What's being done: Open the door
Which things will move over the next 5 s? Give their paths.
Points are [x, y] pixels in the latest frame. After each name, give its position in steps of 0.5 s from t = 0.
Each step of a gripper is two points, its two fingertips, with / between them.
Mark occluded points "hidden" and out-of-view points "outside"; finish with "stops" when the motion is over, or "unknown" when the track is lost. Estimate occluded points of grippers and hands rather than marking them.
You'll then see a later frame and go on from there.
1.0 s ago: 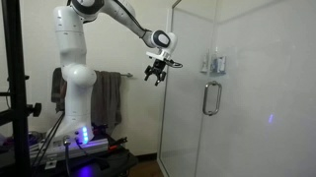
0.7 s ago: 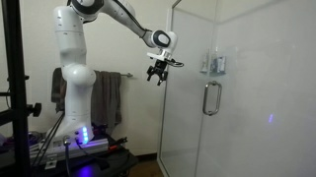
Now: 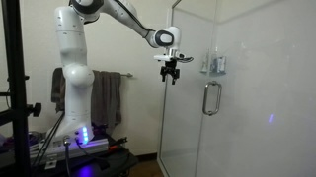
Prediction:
gripper: [173, 84]/[164, 82] [193, 81]/[184, 80] [201, 79]/[191, 80] [198, 89]/[190, 87] [204, 87]/[196, 85] [209, 88]/[201, 86] [209, 89]/[201, 87] [210, 88]/[202, 87] [208, 90]/[202, 88] [208, 90]/[206, 89] [204, 90]/[202, 89]

